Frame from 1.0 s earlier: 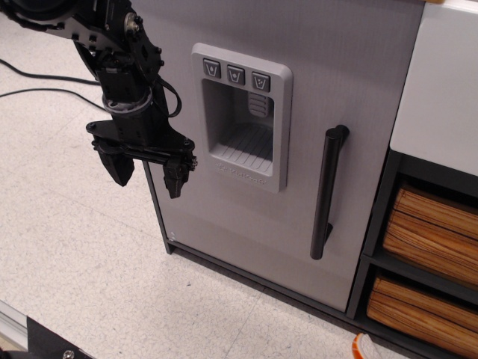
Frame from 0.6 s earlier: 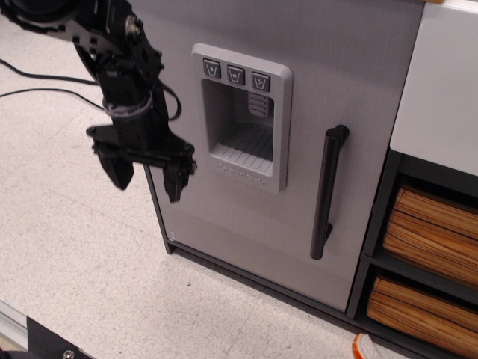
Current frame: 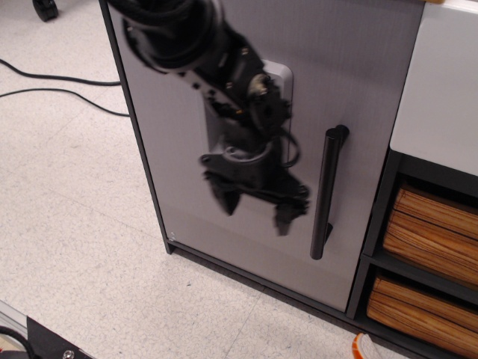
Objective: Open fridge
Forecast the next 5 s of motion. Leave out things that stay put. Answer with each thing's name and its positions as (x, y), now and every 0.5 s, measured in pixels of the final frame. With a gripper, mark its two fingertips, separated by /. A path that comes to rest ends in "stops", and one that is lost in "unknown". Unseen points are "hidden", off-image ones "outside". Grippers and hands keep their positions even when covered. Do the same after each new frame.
grey toy fridge door with black handle: (257, 135) (257, 135) (257, 135) (254, 138) (251, 141) (245, 146) (230, 158) stops
black robot gripper: (230, 215)/(282, 235) (284, 204)/(337, 225) (293, 183)/(346, 202) (293, 181)/(334, 197) (293, 179)/(322, 192) (283, 179)/(303, 191) (229, 187)/(257, 203) (197, 227)/(252, 255) (292, 279)/(348, 313) (341, 279)/(400, 311) (370, 259)/(430, 287)

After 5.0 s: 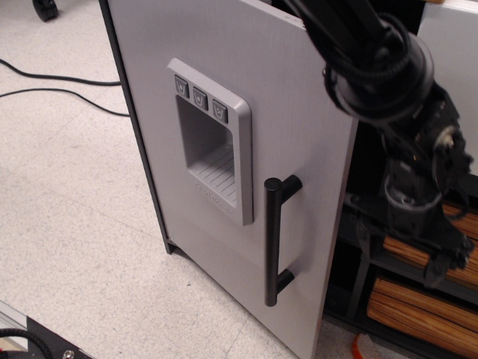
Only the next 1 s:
grey toy fridge door with black handle: (231, 158) (226, 160) (202, 173)
black robot gripper: (370, 259)/(430, 287) (351, 237)/(412, 263) (308, 238)/(373, 268)

